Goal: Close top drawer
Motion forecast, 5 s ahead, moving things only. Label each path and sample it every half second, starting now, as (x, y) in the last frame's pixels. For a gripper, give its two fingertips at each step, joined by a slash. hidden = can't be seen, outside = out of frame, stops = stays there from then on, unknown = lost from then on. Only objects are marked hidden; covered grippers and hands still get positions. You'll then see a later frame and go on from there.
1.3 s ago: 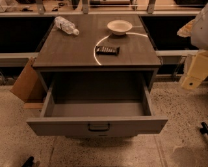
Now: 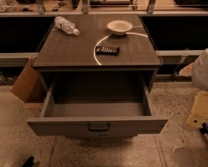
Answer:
gray top drawer with black handle: (98, 103) (98, 103) (98, 103) (98, 103) (98, 103) (98, 103) (98, 103) (98, 103) (98, 102) (98, 101) (98, 97)
yellow two-finger robot gripper: (179, 73)/(188, 129) (176, 81)/(184, 138) (173, 90)/(179, 151) (172, 91)/(179, 152) (165, 103)/(171, 151) (156, 120)/(160, 149) (147, 137)/(149, 147) (141, 137)/(143, 142) (138, 134)/(140, 137) (136, 130)/(137, 133) (135, 126)/(136, 129)

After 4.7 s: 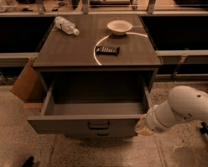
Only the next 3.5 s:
gray top drawer with black handle: (98, 101) (98, 97) (99, 92) (99, 87) (99, 85) (99, 82) (98, 79) (98, 77)
yellow two-finger robot gripper: (135, 129)/(136, 131) (135, 126)/(136, 128) (134, 122)/(135, 125) (133, 116)/(133, 118) (130, 108)/(131, 110) (129, 102)/(130, 105) (129, 98)/(130, 100) (129, 95)/(130, 97)

